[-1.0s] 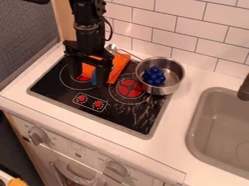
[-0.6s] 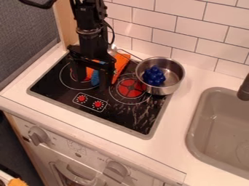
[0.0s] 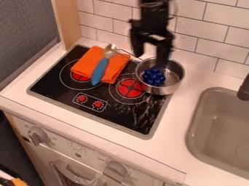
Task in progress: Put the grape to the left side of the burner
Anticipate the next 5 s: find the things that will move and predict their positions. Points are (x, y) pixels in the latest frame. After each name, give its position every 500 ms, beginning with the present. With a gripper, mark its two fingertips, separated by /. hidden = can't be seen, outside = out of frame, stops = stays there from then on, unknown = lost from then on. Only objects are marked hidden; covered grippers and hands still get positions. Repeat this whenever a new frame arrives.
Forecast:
blue toy grapes: (154, 76) (154, 76) (156, 77) (160, 75) (165, 61) (109, 54) (57, 67) (47, 74) (48, 74) (50, 75) (51, 75)
black robot gripper: (138, 56)/(161, 66) (153, 57)/(173, 69) (148, 68)/(167, 78) (152, 73)/(168, 83) (158, 57)/(172, 67) (100, 50)/(115, 61) (44, 63)/(61, 72) (34, 70)/(51, 77) (36, 66)/(54, 74) (39, 62)/(58, 71) (40, 60)/(60, 70)

